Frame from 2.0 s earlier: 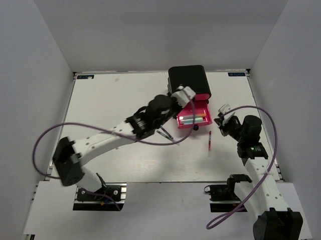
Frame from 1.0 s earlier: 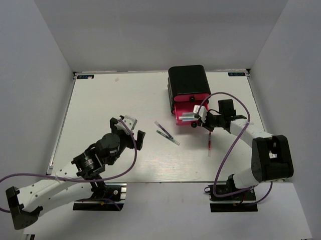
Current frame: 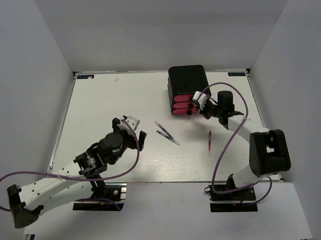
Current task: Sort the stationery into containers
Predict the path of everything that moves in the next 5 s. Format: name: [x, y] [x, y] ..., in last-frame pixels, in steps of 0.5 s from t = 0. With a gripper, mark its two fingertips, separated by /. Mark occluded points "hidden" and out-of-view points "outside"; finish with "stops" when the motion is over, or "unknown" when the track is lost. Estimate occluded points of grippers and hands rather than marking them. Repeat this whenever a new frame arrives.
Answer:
pink bottom drawer: [189, 111] [189, 111] [189, 111] [189, 111] [189, 111] [189, 111] [189, 111] [189, 111] [191, 118] stops
robot's left gripper: [129, 125]/[146, 133] [129, 125]/[146, 133] [129, 125]/[146, 133] [130, 125]/[146, 134] [131, 125]/[147, 134] [131, 126]/[147, 135] [132, 126]/[147, 135] [132, 126]/[147, 135] [131, 126]/[147, 135] [137, 128]/[152, 136] [156, 137]/[156, 137]
robot's right gripper: [196, 109]/[196, 109] [194, 119]/[198, 112] [189, 117]/[196, 113] [186, 117]/[192, 117] [187, 117]/[193, 119] [187, 113]/[192, 116] [189, 110]/[192, 113] [189, 110]/[191, 112] [191, 121]/[196, 124] [191, 123]/[198, 127] [194, 126]/[203, 122]

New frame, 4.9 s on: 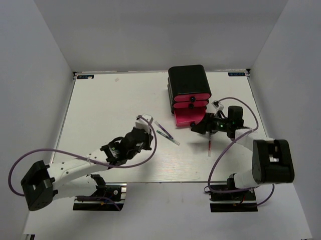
green pen: [168, 137] [168, 137] [168, 137] [168, 137] [165, 141] [165, 132] [177, 122] [187, 121] hidden hidden hidden
robot's left gripper: [153, 136]/[153, 136] [162, 133]/[172, 128] [162, 138]/[165, 135] [163, 137]/[166, 133] [160, 139]/[162, 138] [163, 130]/[164, 130] [184, 115]/[185, 116] [192, 108]/[192, 109] [193, 105]/[196, 113] [168, 92]/[182, 103] [131, 127]/[147, 132]
robot's right gripper: [192, 129]/[199, 128] [207, 117]/[207, 117] [212, 113]/[212, 113] [219, 112]/[219, 112] [224, 112]/[224, 112] [220, 116]/[224, 115] [216, 120]/[220, 118] [217, 120]/[220, 118] [215, 124]/[221, 118] [217, 123]/[222, 121] [210, 137]/[216, 134]

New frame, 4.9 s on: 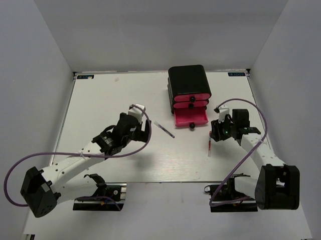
red pen: [210, 143] [210, 143] [212, 142] [204, 127] [193, 118] [188, 118] [188, 120] stops
robot's left gripper: [133, 126]/[149, 131] [126, 124]/[143, 128] [126, 124]/[143, 128] [127, 125]/[144, 129] [129, 126]/[145, 131] [136, 132]/[151, 134] [156, 131]/[163, 126] [159, 135]/[166, 132] [160, 134]/[169, 128] [160, 133]/[167, 128] [158, 133]/[162, 131]
robot's right gripper: [210, 136]/[217, 133] [207, 140]/[213, 138] [210, 138]/[212, 138] [202, 123]/[203, 122] [188, 118]/[188, 117] [184, 120]/[184, 113] [190, 109]/[190, 109] [207, 115]/[207, 115] [209, 117]/[209, 117] [211, 116]/[211, 116] [213, 115]/[213, 115]

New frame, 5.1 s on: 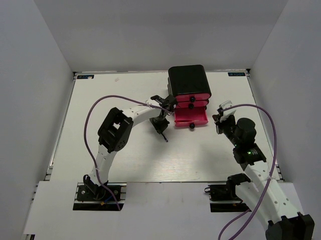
purple pen: [161, 131] [160, 131] [172, 119] [185, 113] [189, 114] [190, 116] stops
robot's left gripper: [158, 133]/[160, 132] [159, 131]/[160, 131] [176, 116]/[177, 117] [189, 109]/[189, 110] [190, 107]/[192, 112] [186, 111]/[186, 111] [176, 119]/[176, 119] [173, 123]/[173, 123] [175, 120]/[175, 120] stops
robot's right gripper: [213, 115]/[213, 115] [213, 116]/[213, 116] [211, 117]/[211, 117] [215, 116]/[215, 116] [217, 115]/[217, 115] [218, 114]/[218, 114] stops

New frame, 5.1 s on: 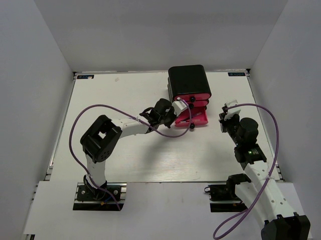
robot's left gripper: [175, 119]/[175, 119] [176, 119]/[176, 119] [177, 119]/[177, 119] [174, 118]/[174, 118] [175, 122]/[175, 122] [176, 123]/[176, 123] [177, 121]/[177, 121] [178, 117]/[178, 117] [174, 123]/[174, 123] [177, 124]/[177, 124] [177, 125]/[177, 125]

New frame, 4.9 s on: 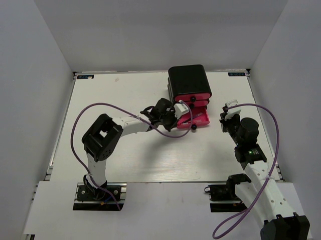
pink bottom drawer: [193, 118] [193, 118] [193, 118] [193, 118] [193, 118] [192, 118] [191, 117] [191, 116] [190, 114] [190, 111] [190, 110]
robot's left gripper: [177, 125]/[177, 125] [179, 123]/[179, 123] [168, 109]/[176, 116] [127, 128]/[142, 136] stops
robot's right gripper: [221, 114]/[221, 114] [221, 114]/[221, 114] [206, 125]/[215, 118] [195, 137]/[203, 129] [190, 134]/[200, 129] [190, 126]/[197, 124] [190, 127]/[195, 127] [190, 125]/[194, 125] [189, 118]/[192, 119] [188, 113]/[191, 114] [187, 112]/[191, 114]

